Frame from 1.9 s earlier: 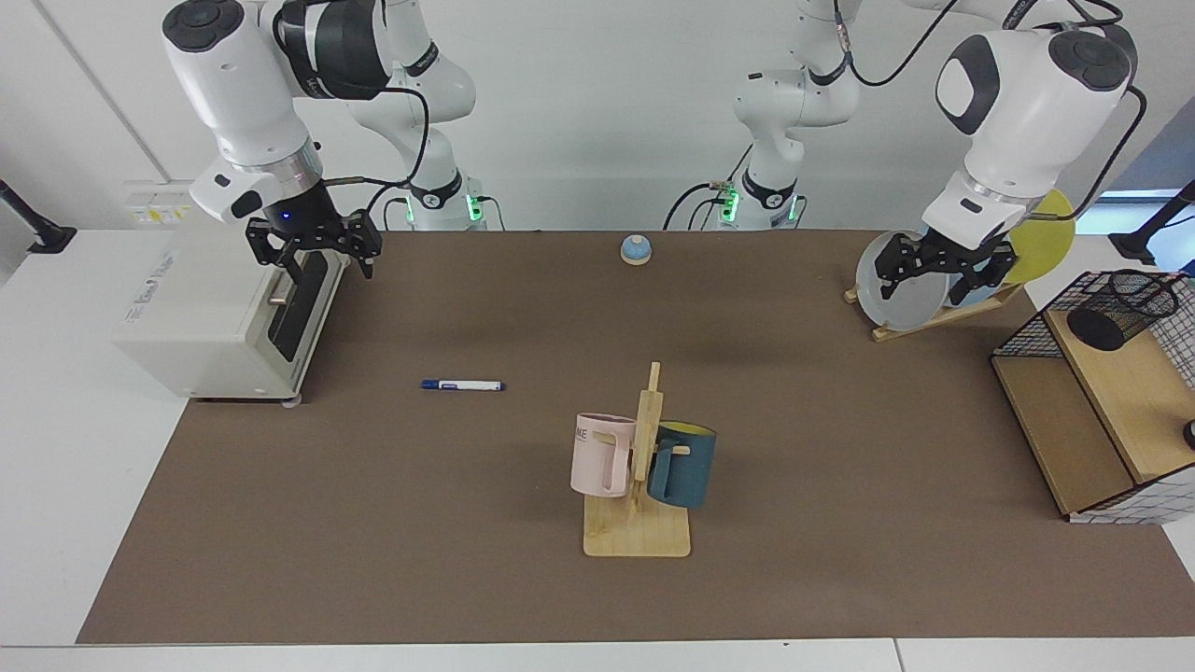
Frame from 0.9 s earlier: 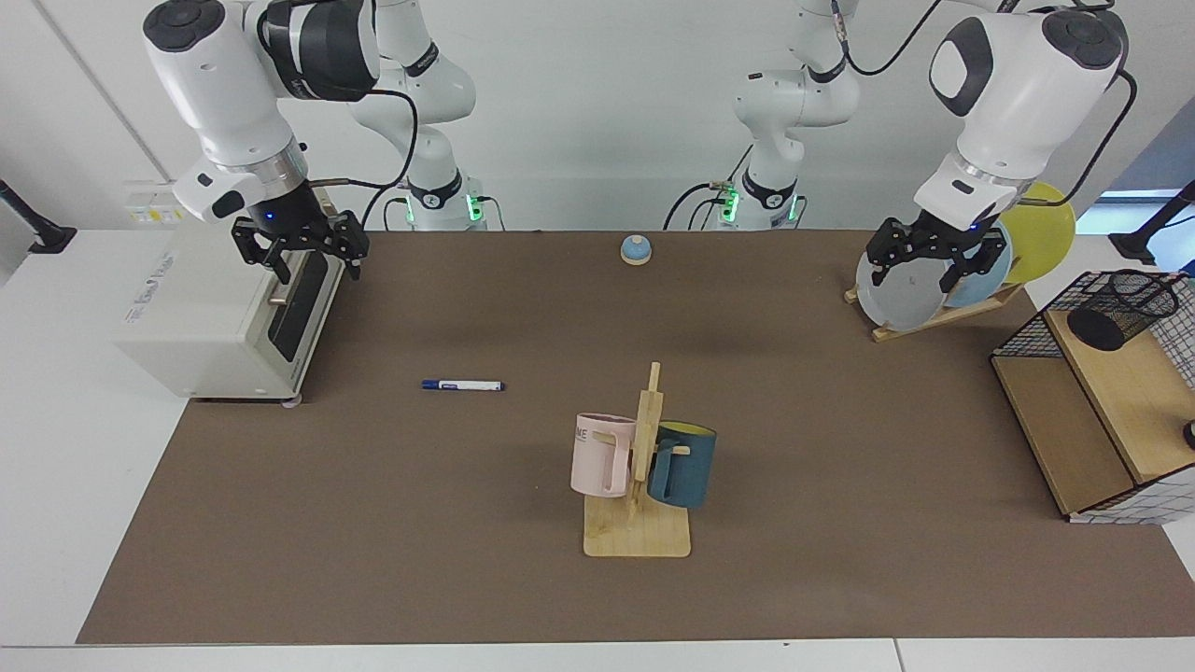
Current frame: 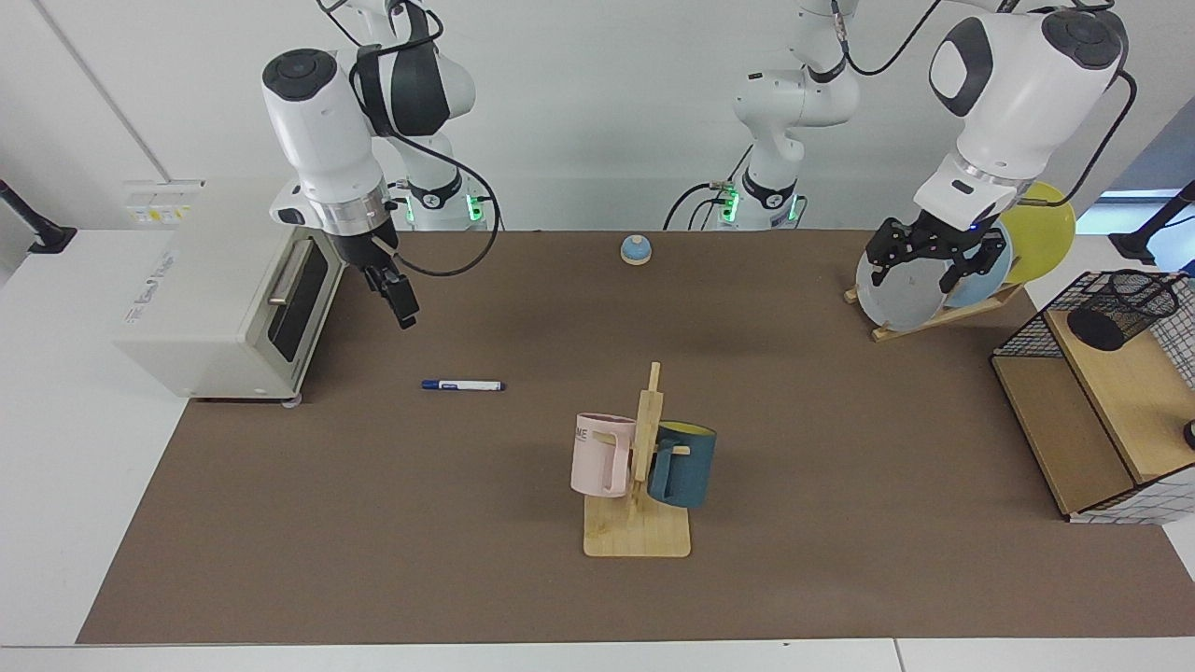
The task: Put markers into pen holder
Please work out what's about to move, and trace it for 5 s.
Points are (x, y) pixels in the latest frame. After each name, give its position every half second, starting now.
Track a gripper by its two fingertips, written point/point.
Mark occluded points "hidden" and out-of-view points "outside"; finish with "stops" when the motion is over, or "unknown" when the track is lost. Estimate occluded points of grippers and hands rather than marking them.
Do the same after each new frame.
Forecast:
white marker with blue cap: (463, 385) (463, 385) (463, 385) (463, 385) (463, 385) (464, 383) (472, 369) (495, 331) (540, 294) (632, 263) (680, 249)
robot's left gripper: (877, 283)/(941, 289) (874, 283)/(938, 289) (871, 283)/(935, 290) (870, 283)/(934, 290) (869, 283)/(933, 290) (869, 283)/(933, 290) (869, 283)/(933, 290) (866, 283)/(930, 290) (852, 278)/(916, 290) (844, 274)/(904, 304) (832, 267)/(877, 308)
robot's right gripper: (380, 290)/(408, 325) (421, 322)/(418, 369) (431, 343)/(426, 388) (437, 357)/(432, 401) (437, 361)/(433, 404) (436, 374)/(437, 398) (445, 378)/(446, 386) (448, 355)/(449, 364) (505, 309)/(506, 318) (602, 276)/(602, 284) (633, 266)/(633, 274)

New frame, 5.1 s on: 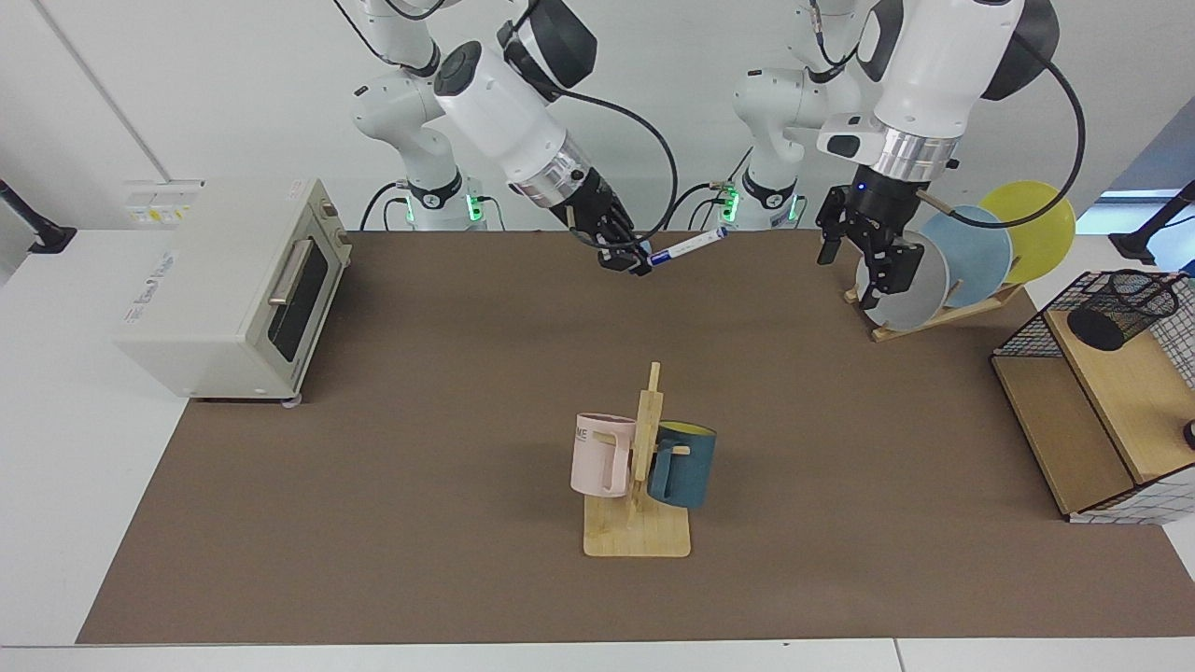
white marker with blue cap: (687, 246) (714, 243) (715, 243) (715, 243) (715, 243) (725, 255) (849, 283) (1016, 278) (1135, 264) (1182, 274) (1163, 289)
robot's left gripper: (823, 265)/(862, 307) (777, 239)/(794, 284) (765, 218)/(781, 263) (734, 229)/(743, 260) (722, 239)/(724, 247) (740, 245)/(744, 253) (873, 267)/(881, 275) (1053, 249)/(1062, 256) outside outside outside
robot's right gripper: (647, 263)/(648, 271) (673, 260)/(674, 268) (673, 260)/(675, 267) (673, 260)/(675, 267) (673, 260)/(674, 268) (668, 256)/(671, 278) (595, 264)/(610, 301) (453, 289)/(484, 318) (375, 274)/(421, 293) (287, 249)/(346, 251) (268, 253)/(333, 247)

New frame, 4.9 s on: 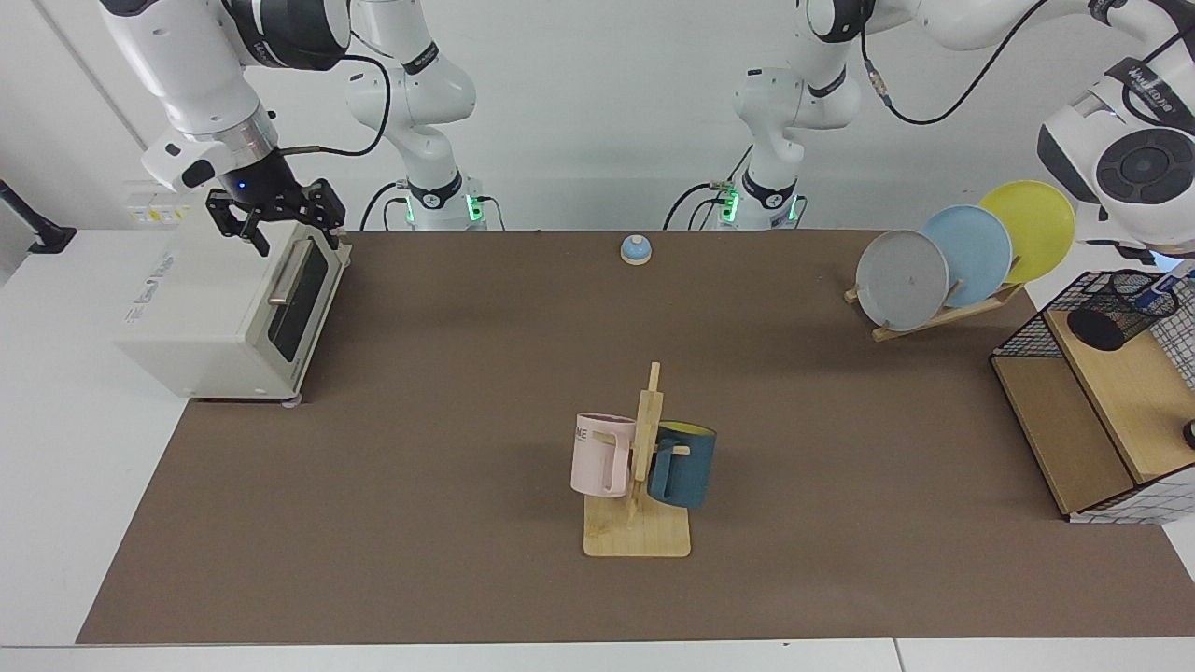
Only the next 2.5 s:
white marker with blue cap: (1165, 287) (1143, 301) stops
robot's left gripper: outside (1188, 231)/outside (1106, 253)/(1173, 290) (961, 343)/(1032, 372) (875, 339)/(942, 357) (903, 264)/(970, 274)

